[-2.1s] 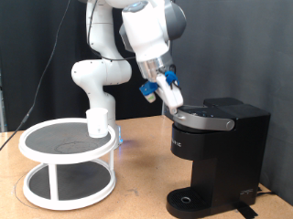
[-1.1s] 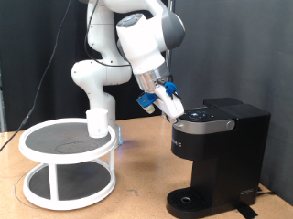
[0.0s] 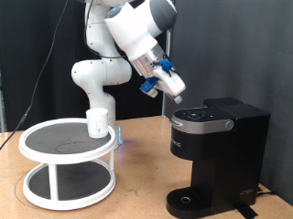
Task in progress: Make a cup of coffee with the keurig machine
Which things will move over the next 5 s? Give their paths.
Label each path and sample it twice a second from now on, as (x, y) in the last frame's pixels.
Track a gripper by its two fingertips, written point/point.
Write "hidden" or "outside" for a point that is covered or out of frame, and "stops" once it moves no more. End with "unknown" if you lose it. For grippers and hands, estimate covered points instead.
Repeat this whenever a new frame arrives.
gripper: (178, 101)/(178, 101) (180, 95)/(180, 95) (157, 86)/(157, 86) (143, 82)/(143, 82) (128, 81)/(128, 81) (114, 77)/(114, 77) (107, 77)/(107, 77) (100, 80)/(100, 80) (97, 81)/(97, 81) (88, 88)/(105, 89) (83, 98)/(107, 100)

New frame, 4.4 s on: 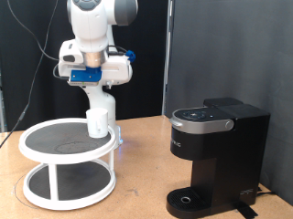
white mug: (98, 123) (98, 123) (98, 123) (98, 123) (98, 123) (98, 123) (98, 122) (101, 117) (112, 102) (117, 95) (127, 97)
gripper: (88, 87)/(104, 87) (84, 97)/(108, 98) (81, 107)/(104, 109) (81, 117)/(104, 120) (81, 121)/(104, 124) (86, 122)/(101, 124) (94, 122)/(95, 123) (97, 117)/(97, 117) (103, 100)/(103, 100) (107, 91)/(107, 91) (119, 96)/(119, 96)

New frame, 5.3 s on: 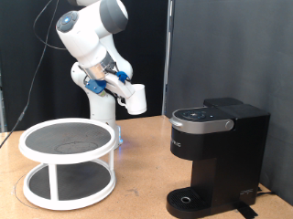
white mug: (135, 99) (143, 108) (145, 114) (144, 126) (143, 128) (144, 134) (146, 143) (150, 152) (157, 160) (165, 164) (171, 167)
gripper: (120, 97)/(120, 97) (129, 104)/(129, 104) (129, 109)/(129, 109) (128, 117)/(128, 117) (128, 118)/(128, 118) (128, 126)/(128, 126) (130, 133)/(130, 133) (134, 142)/(134, 142) (143, 149)/(143, 149) (150, 153)/(150, 153) (156, 155)/(156, 155)

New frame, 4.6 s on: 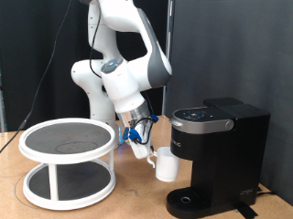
white mug: (166, 164) (172, 167) (176, 173) (180, 178) (183, 182) (181, 186) stops
gripper: (151, 153)/(151, 153) (157, 156)/(157, 156) (160, 164)/(160, 164) (165, 168)/(165, 168) (167, 172)/(167, 172) (168, 173)/(168, 173) (165, 169)/(166, 179) (155, 159)/(158, 173) (152, 150)/(154, 163) (155, 138)/(160, 149) (159, 117)/(165, 126)

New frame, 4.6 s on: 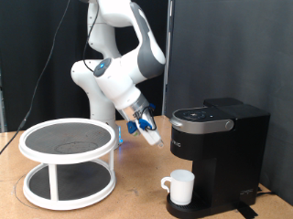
gripper: (156, 134)/(161, 145) (159, 113)/(166, 122) (160, 95)/(168, 102) (156, 92)/(166, 98) (149, 76)/(166, 80) (147, 64)/(164, 68) (147, 63)/(165, 68) (158, 63)/(178, 66) (166, 67)/(186, 71) (170, 68)/(192, 69) (170, 71)/(192, 73)

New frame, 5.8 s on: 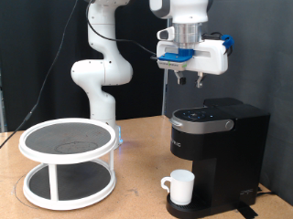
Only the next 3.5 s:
gripper: (183, 84)/(197, 87) (191, 92)/(192, 93) (191, 102)/(191, 102) (192, 108)/(192, 108) (192, 111)/(192, 111) (191, 112)/(191, 112) (192, 114)/(192, 114) (195, 112)/(195, 112)

